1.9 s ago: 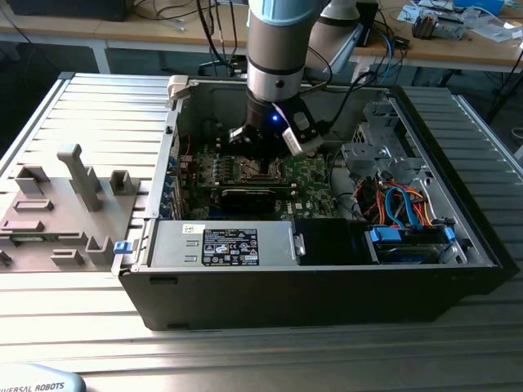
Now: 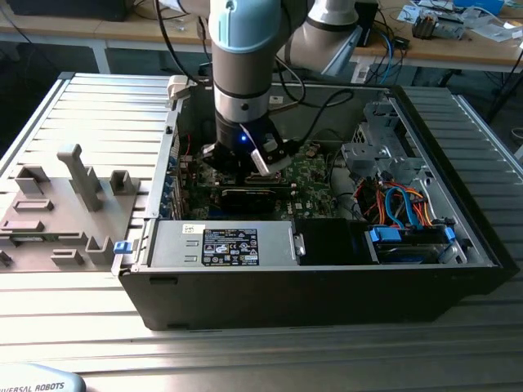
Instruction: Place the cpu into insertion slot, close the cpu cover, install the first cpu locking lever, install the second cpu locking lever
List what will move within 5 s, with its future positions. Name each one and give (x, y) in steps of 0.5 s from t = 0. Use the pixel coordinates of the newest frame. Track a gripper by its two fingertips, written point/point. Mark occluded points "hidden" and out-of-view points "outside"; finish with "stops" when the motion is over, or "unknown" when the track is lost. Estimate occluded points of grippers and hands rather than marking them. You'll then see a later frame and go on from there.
gripper: (241, 183)/(241, 183) (241, 175)/(241, 175) (242, 169)/(242, 169) (252, 171)/(252, 171) (249, 176)/(248, 176) (246, 175)/(245, 175) (246, 166)/(246, 166) (249, 165)/(249, 165) (251, 164)/(251, 164) (251, 167)/(250, 167) (249, 171)/(248, 171)

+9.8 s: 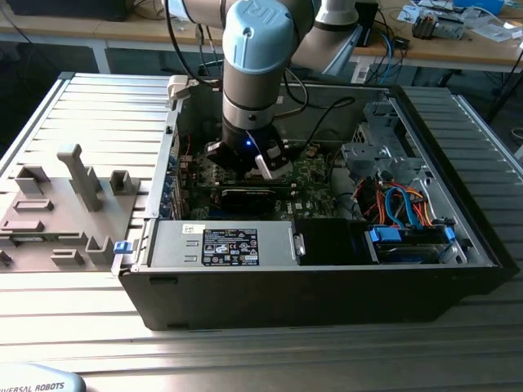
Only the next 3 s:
gripper: (242, 177)/(242, 177) (248, 175)/(248, 175) (255, 173)/(254, 173) (259, 172)/(259, 172) (260, 168)/(259, 168) (260, 163)/(260, 163) (261, 156)/(260, 156)

